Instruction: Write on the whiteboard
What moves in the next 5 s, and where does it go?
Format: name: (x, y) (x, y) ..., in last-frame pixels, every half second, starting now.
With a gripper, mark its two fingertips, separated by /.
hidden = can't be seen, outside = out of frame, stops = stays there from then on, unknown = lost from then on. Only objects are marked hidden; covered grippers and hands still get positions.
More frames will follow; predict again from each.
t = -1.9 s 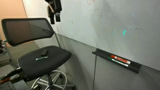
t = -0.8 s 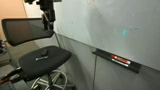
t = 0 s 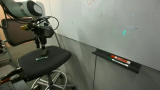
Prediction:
green and white marker: (42, 58) (42, 58) (42, 59) (42, 59) (42, 60) (43, 61) (45, 56) (56, 45) (64, 38) (67, 33) (70, 29)
gripper: (43, 49)/(38, 48) (39, 55)/(34, 54) (42, 57)/(37, 56) (47, 59)/(43, 59) (46, 59)/(45, 59) (47, 61)/(46, 61) (48, 56)/(47, 56) (59, 43)/(58, 44) (67, 36)/(66, 37) (70, 32)/(69, 33) (73, 28)/(71, 29)

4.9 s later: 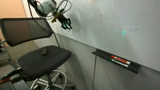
green and white marker: (70, 30) (73, 27) (74, 28) (74, 29) (72, 29) (69, 30) (67, 31) (66, 31) (68, 29) (69, 29) (69, 30)
gripper: (72, 29)/(71, 30) (76, 26)/(74, 27) (76, 24)/(75, 26) (76, 28)/(75, 29) (73, 33)/(72, 34) (70, 32)/(69, 33) (69, 30)/(67, 31) (68, 30)/(67, 31) (70, 28)/(69, 29) (71, 27)/(70, 28) (71, 29)/(70, 30)

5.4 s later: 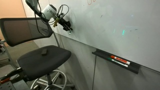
green and white marker: (70, 31) (71, 32) (72, 31) (72, 29) (71, 28) (71, 28) (68, 30) (68, 33) (70, 35) hidden hidden
gripper: (72, 30)/(71, 31) (73, 30)/(73, 31) (73, 29)/(73, 30) (73, 27)/(73, 28) (73, 26)/(73, 27) (73, 26)/(72, 28) (69, 29)/(68, 30) (70, 33)/(69, 34) (70, 34)/(69, 34) (51, 44)/(49, 44) (41, 50)/(39, 50)

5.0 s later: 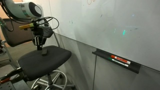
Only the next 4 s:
gripper: (41, 50)/(39, 50) (41, 50)/(39, 50) (41, 49)/(40, 49) (44, 44)/(43, 44) (45, 44)/(45, 44) (47, 45)/(44, 44) stops

